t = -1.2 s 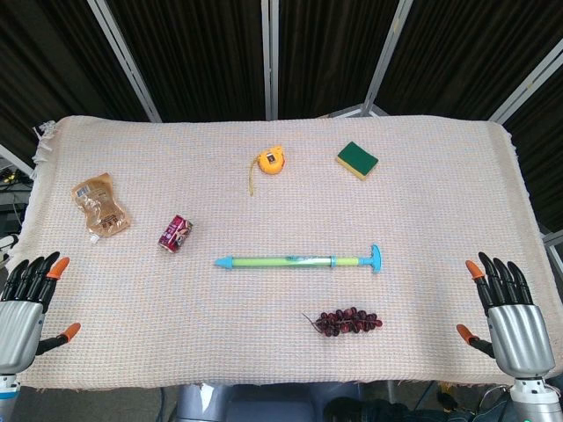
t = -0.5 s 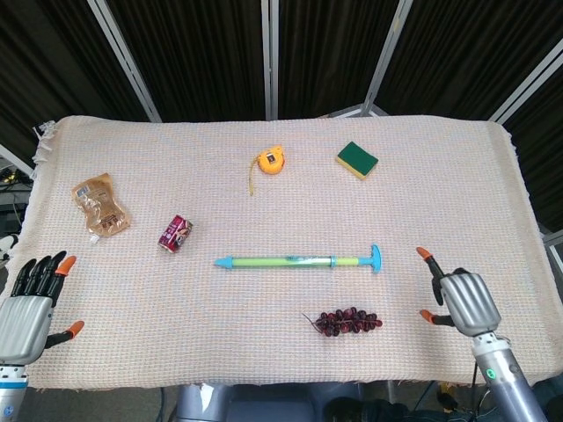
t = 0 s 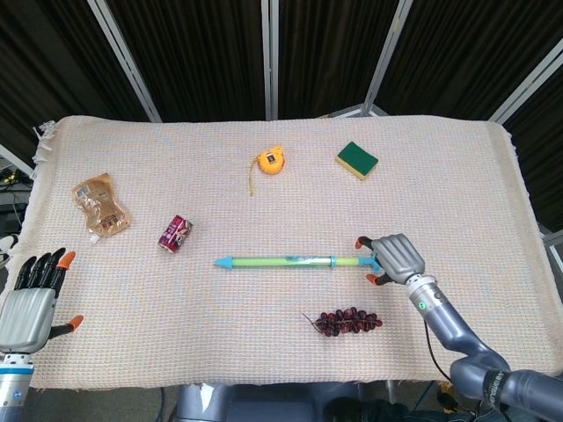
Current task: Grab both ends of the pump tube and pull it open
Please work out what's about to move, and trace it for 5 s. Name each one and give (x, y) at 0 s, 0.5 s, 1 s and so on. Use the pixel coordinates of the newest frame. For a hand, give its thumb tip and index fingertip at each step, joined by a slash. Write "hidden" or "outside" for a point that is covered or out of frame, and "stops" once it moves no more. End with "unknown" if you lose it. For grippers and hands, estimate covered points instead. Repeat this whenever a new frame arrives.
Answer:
left robot hand: (82, 317)/(74, 252) (82, 315)/(74, 251) (82, 315)/(75, 251) (84, 314)/(77, 250) (85, 313)/(79, 249) (136, 287)/(140, 231) (205, 284)/(217, 251) (231, 283)/(241, 255) (240, 280)/(246, 258) (238, 277)/(243, 260) (226, 274)/(229, 257)
right robot hand: (368, 276)/(357, 246) (358, 272)/(349, 250) (362, 269)/(355, 252) (364, 269)/(358, 254) (362, 271)/(357, 258) (363, 272)/(359, 261) (364, 271)/(361, 259) (364, 269)/(362, 258) (365, 267)/(364, 256) (368, 265)/(367, 254) (385, 259)/(384, 248)

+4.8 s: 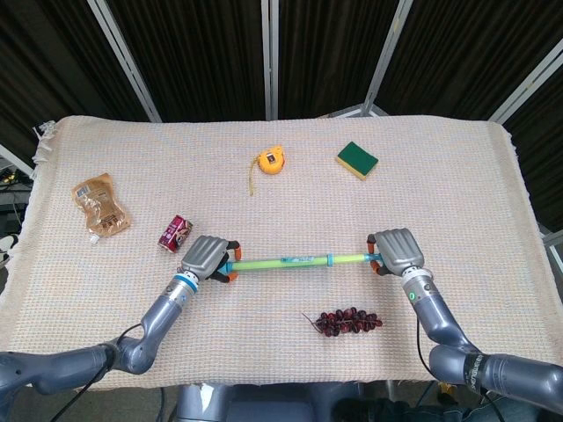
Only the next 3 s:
blue and green pump tube: (303, 261) (308, 257) (311, 254) (311, 252) (310, 262) (309, 272) (308, 278)
left robot hand: (236, 274)/(238, 258) (212, 273)/(216, 257) (200, 273)/(202, 256) (194, 271)/(195, 255) (170, 274)/(170, 240) (146, 278)/(145, 225) (132, 280)/(129, 215)
right robot hand: (372, 263)/(370, 251) (404, 253)/(405, 243) (421, 249)/(421, 238) (429, 246)/(429, 236) (440, 262)/(441, 231) (451, 278)/(454, 225) (457, 288)/(461, 222)

